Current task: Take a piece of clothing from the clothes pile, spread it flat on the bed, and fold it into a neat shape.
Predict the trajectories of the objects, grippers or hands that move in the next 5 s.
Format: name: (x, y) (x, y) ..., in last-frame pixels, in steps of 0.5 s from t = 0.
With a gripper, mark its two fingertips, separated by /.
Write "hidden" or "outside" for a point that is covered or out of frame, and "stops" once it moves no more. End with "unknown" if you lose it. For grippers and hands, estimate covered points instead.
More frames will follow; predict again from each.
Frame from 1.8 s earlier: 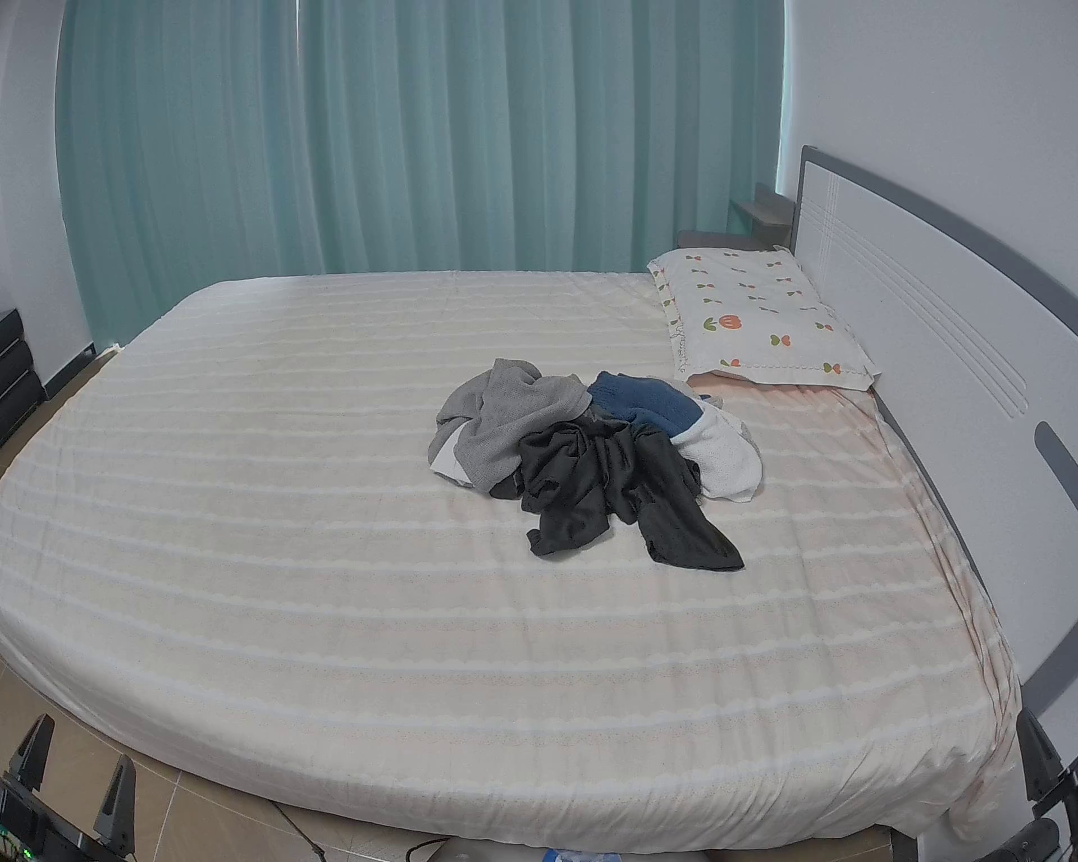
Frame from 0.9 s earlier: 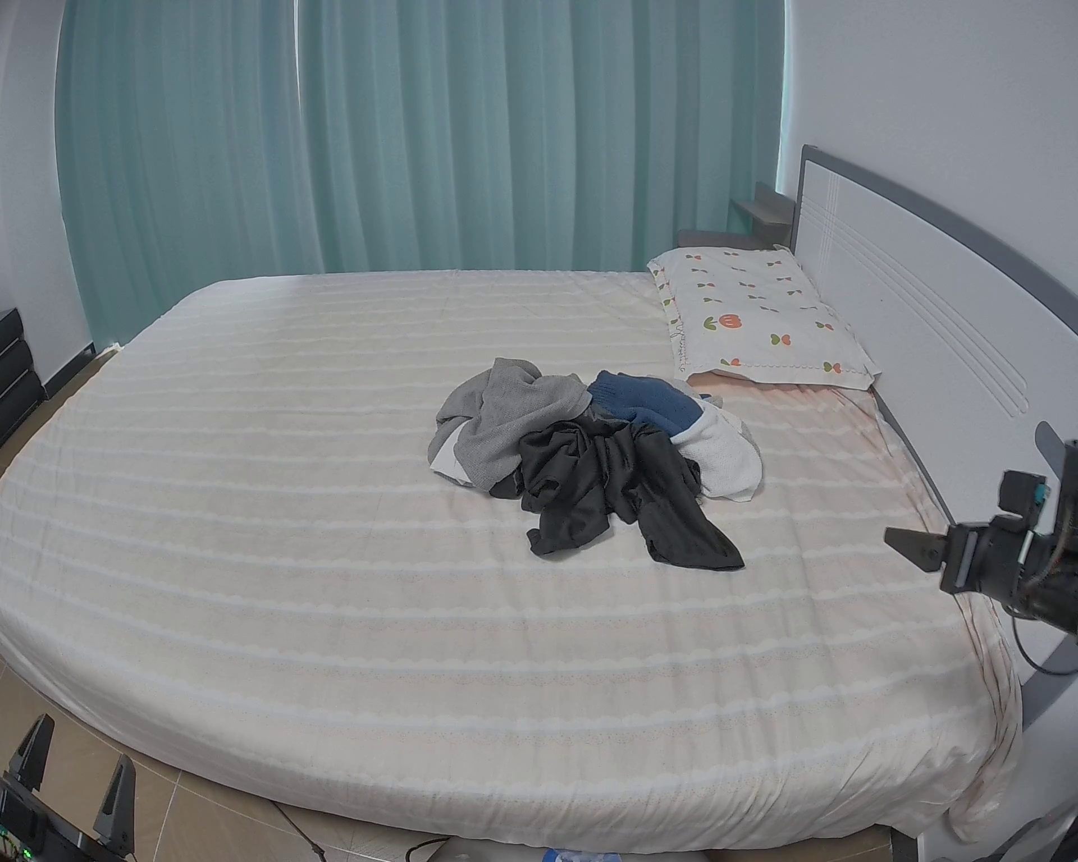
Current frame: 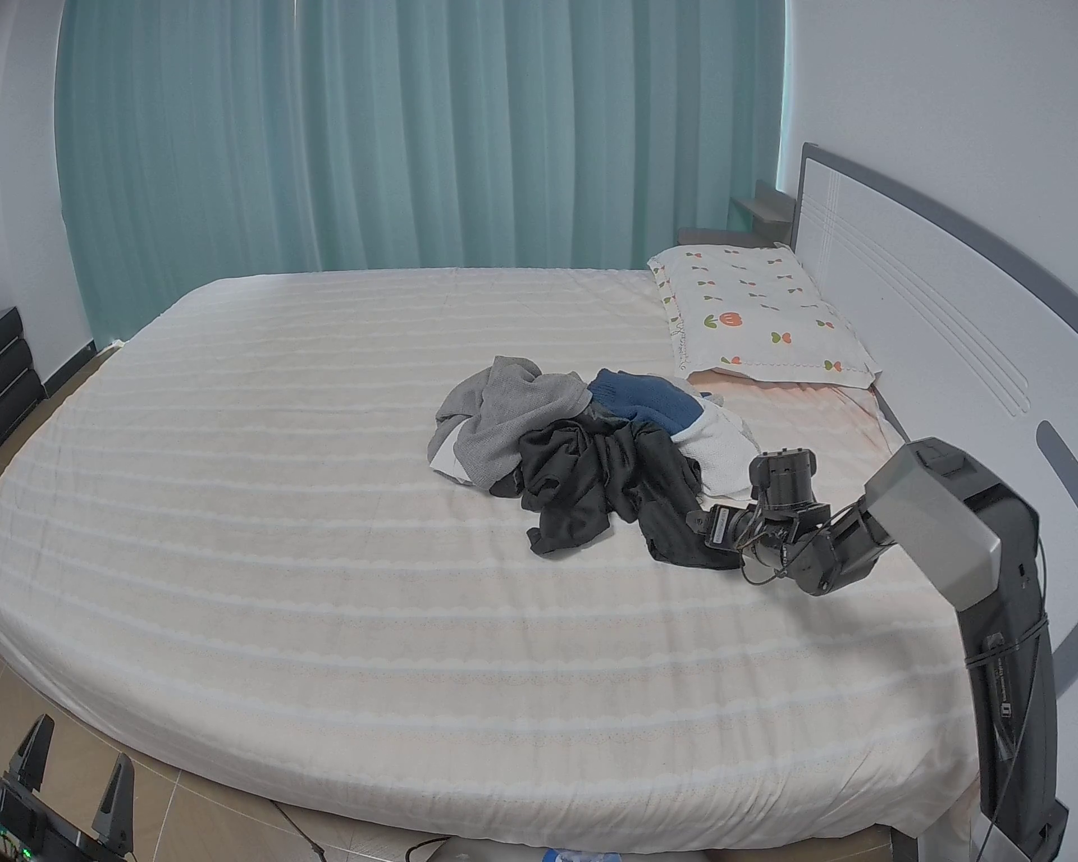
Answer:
black shirt: (617, 485) (617, 485) (618, 485) (624, 491) (637, 502) (667, 504) (696, 506) (703, 507) (702, 507) (702, 500) (706, 495)
robot's left gripper: (52, 719)/(126, 757) (52, 719)/(126, 757) (52, 719)/(126, 757) (52, 719)/(127, 759) outside/(29, 666) (120, 562)/(191, 601) (333, 571)/(423, 598) (456, 602)/(544, 625) (507, 606)/(586, 621) (528, 605)/(605, 618) (540, 592)/(601, 598)
robot's right gripper: (691, 515)/(751, 527) (691, 532)/(726, 539) (714, 524)/(718, 525) (707, 513)/(711, 515) (736, 480)/(740, 483) (761, 420)/(764, 424) (782, 377)/(784, 381) (789, 363)/(791, 368) (779, 355)/(782, 360) (773, 336)/(776, 341) (783, 328)/(785, 333)

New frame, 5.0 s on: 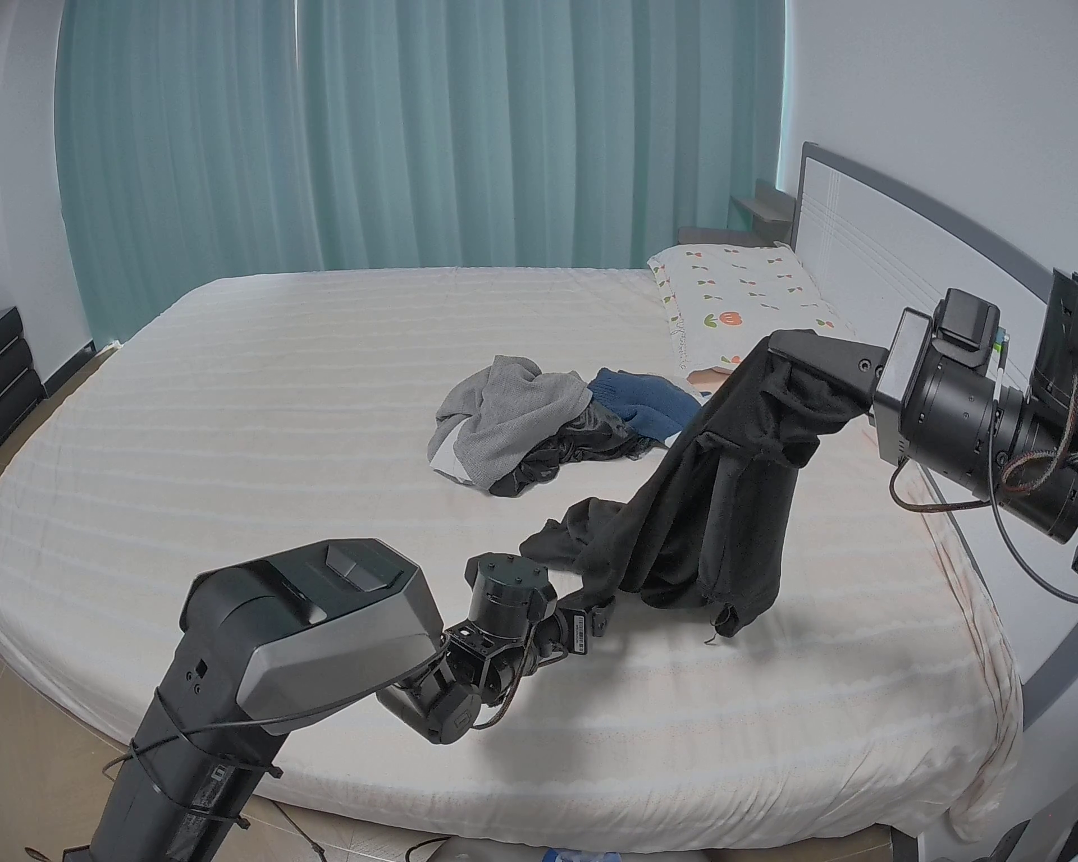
black shirt: (706, 495) (699, 516) (679, 536) (637, 554) (595, 572) (602, 577) (606, 577) (610, 554) (622, 534) (625, 522) (625, 515)
robot's left gripper: (540, 592)/(601, 598) (533, 571)/(539, 570) (475, 405)/(481, 402) (412, 400)/(418, 396) (425, 505)/(430, 501) (426, 556)/(431, 552) (423, 548)/(428, 543) (411, 519)/(415, 515) (385, 493)/(389, 488) (378, 487)/(382, 482) (367, 473)/(371, 468)
robot's right gripper: (783, 328)/(785, 333) (784, 346)/(787, 351) (778, 287)/(781, 292) (771, 311)/(774, 315) (755, 435)/(758, 439) (760, 478)/(763, 482) (759, 484)/(762, 488) (780, 443)/(782, 447) (782, 399)/(784, 403) (787, 380)/(790, 385) (786, 353)/(787, 357)

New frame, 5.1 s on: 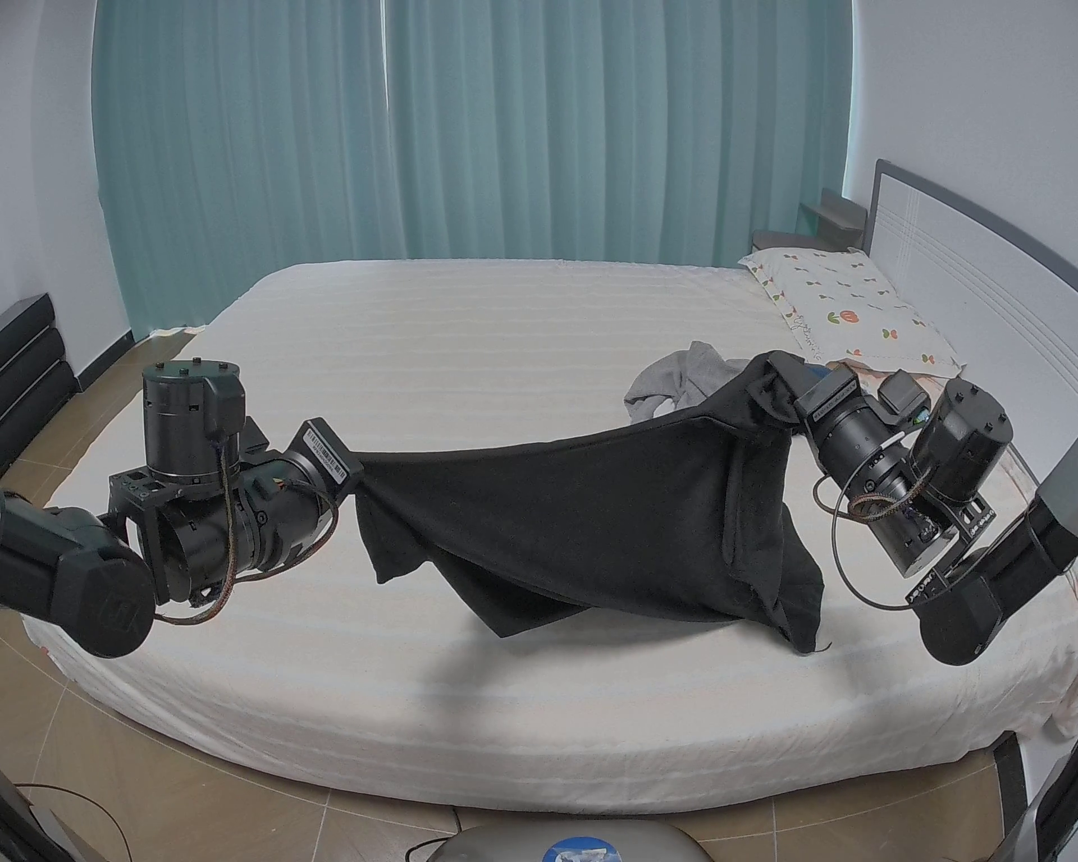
black shirt: (625, 513) (626, 522) (629, 533) (638, 541) (632, 523) (639, 451) (649, 437) (640, 482) (634, 539) (631, 588) (627, 619)
robot's left gripper: (366, 472)/(370, 467) (364, 472)/(368, 467) (366, 476)/(370, 471) (387, 493)/(391, 488) (399, 496)/(404, 491) (359, 381)/(363, 374) (390, 325)/(394, 318) (428, 367)/(432, 362) (457, 408)/(460, 404) (473, 452)/(478, 446) (442, 536)/(493, 489)
robot's right gripper: (780, 350)/(782, 355) (763, 343)/(765, 348) (758, 354)/(759, 358) (771, 376)/(774, 379) (840, 336)/(842, 341) (963, 146)/(964, 152) (900, 104)/(902, 109) (818, 200)/(821, 204) (782, 280)/(785, 283) (764, 356)/(769, 360) (732, 434)/(780, 462)

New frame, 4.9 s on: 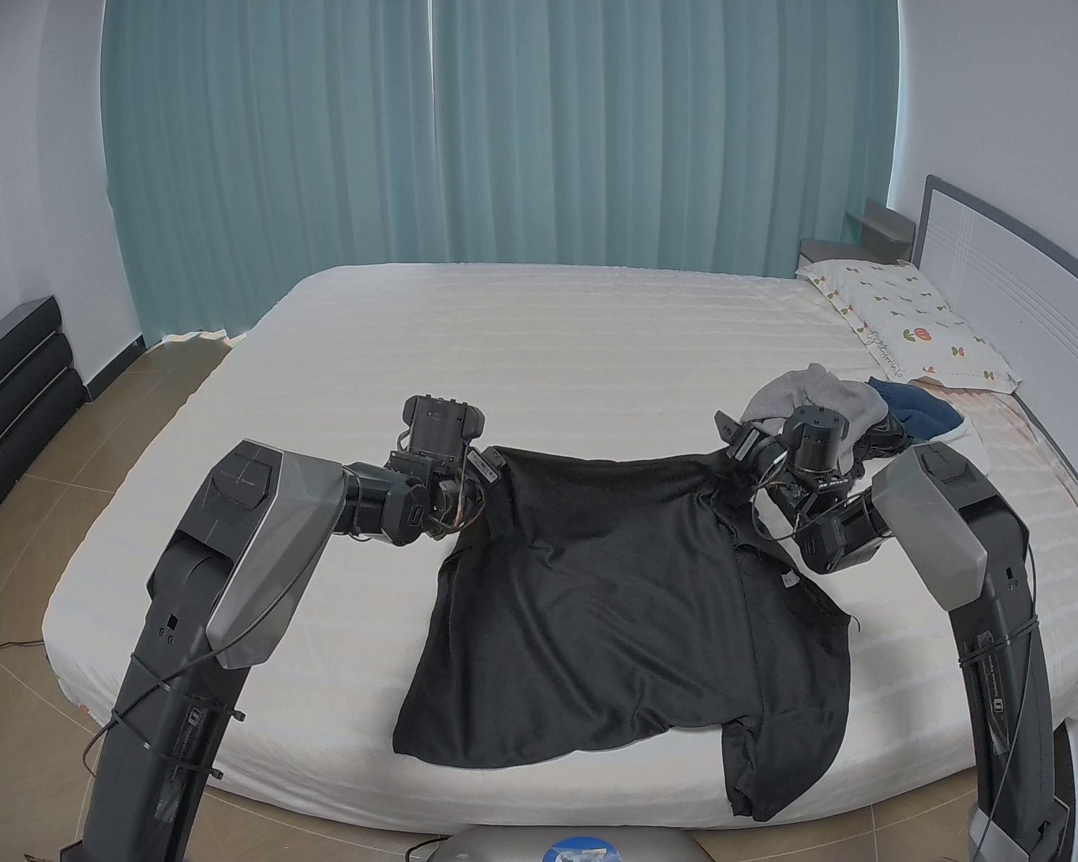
robot's left gripper: (447, 520)/(497, 472) (422, 582)/(478, 540) (403, 600)/(461, 554) (387, 619)/(439, 561) (387, 630)/(432, 565) (385, 630)/(428, 566) (383, 639)/(425, 576) stops
robot's right gripper: (728, 417)/(777, 446) (758, 464)/(805, 491) (784, 469)/(828, 497) (775, 503)/(817, 532) (770, 507)/(785, 518) (773, 406)/(776, 408) (745, 454)/(788, 483) (763, 485)/(809, 509) (738, 525)/(790, 530) (748, 543)/(789, 544) (797, 516)/(800, 517)

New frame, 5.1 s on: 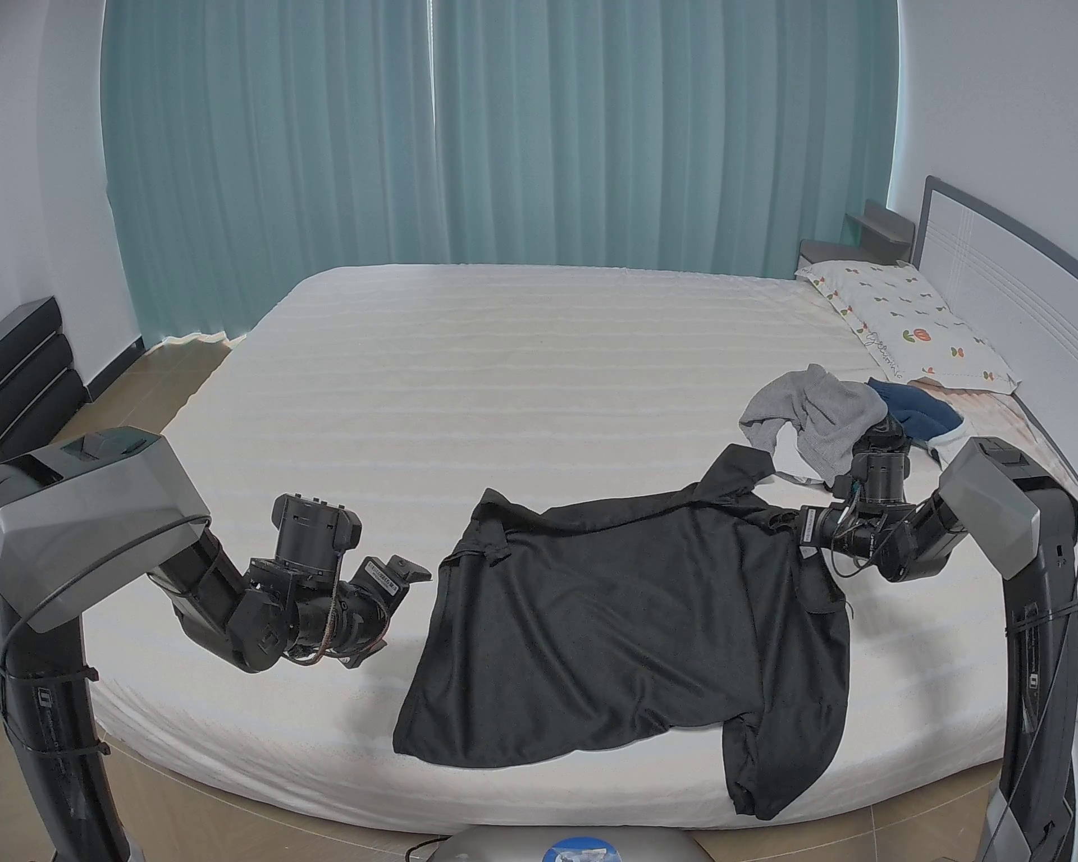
black shirt: (632, 621) (633, 620) (633, 620) (628, 599) (616, 599) (586, 607) (586, 609) (584, 600) (583, 591) stops
robot's left gripper: (383, 642)/(427, 578) (384, 642)/(427, 579) (383, 648)/(428, 586) (390, 661)/(434, 597) (399, 665)/(445, 602) (374, 678)/(435, 631) (362, 701)/(421, 652) (351, 715)/(412, 667) (350, 712)/(412, 669) (348, 704)/(412, 668) (355, 679)/(358, 677)
robot's right gripper: (807, 512)/(810, 512) (803, 492)/(844, 510) (819, 530)/(860, 560) (837, 580)/(870, 620) (831, 597)/(863, 636) (819, 618)/(853, 655) (806, 636)/(844, 669) (802, 639)/(840, 669) (797, 637)/(834, 668) (795, 637)/(833, 668) (778, 641)/(820, 669)

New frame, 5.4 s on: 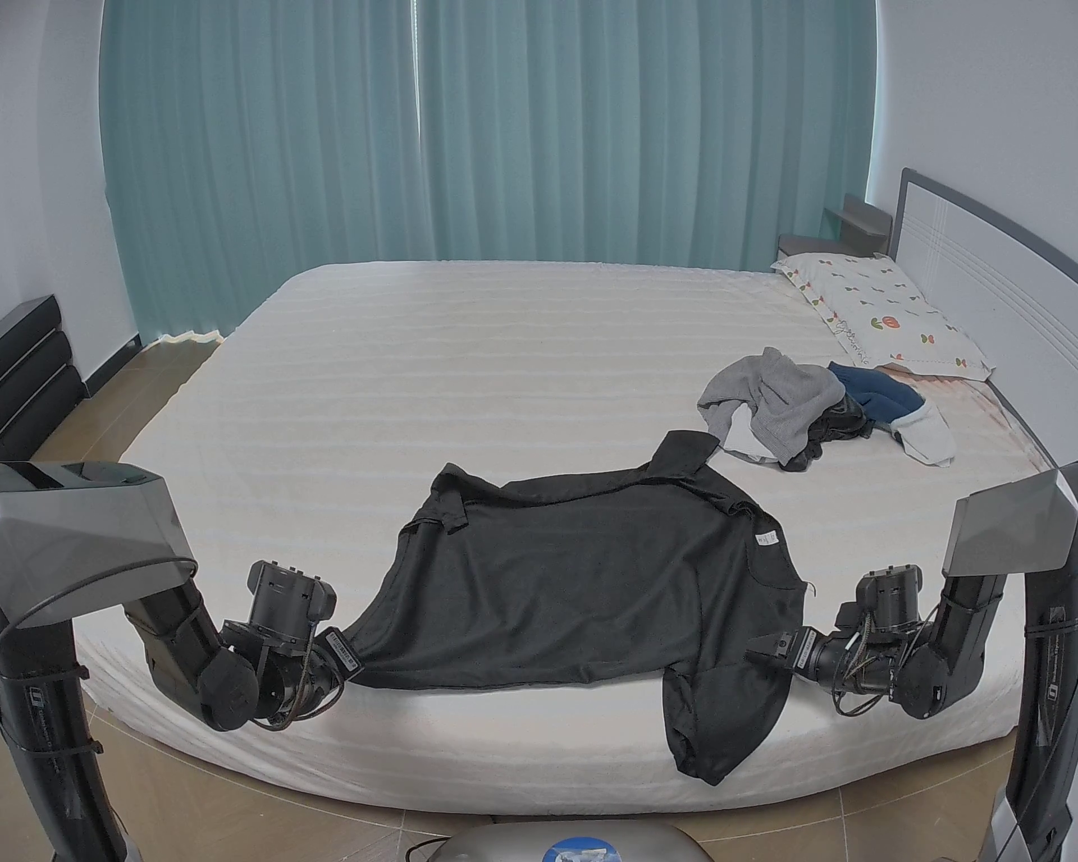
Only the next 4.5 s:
black shirt: (584, 586) (584, 583) (584, 581) (583, 584) (584, 587) (587, 601) (588, 611) (586, 614) (586, 624) (586, 650)
robot's left gripper: (332, 670)/(335, 668) (312, 661)/(315, 659) (321, 675)/(324, 673) (324, 681)/(328, 678) (325, 681)/(328, 679) (324, 704)/(328, 702) (327, 740)/(331, 739) (299, 745)/(364, 720) (303, 707)/(367, 666) (316, 668)/(377, 623)
robot's right gripper: (752, 638)/(794, 662) (788, 588)/(790, 589) (762, 569)/(803, 599) (759, 637)/(806, 653) (768, 656)/(779, 659) (824, 671)/(827, 671) (843, 683)/(846, 684) (814, 674)/(858, 683) (829, 604)/(858, 643) (826, 605)/(855, 644)

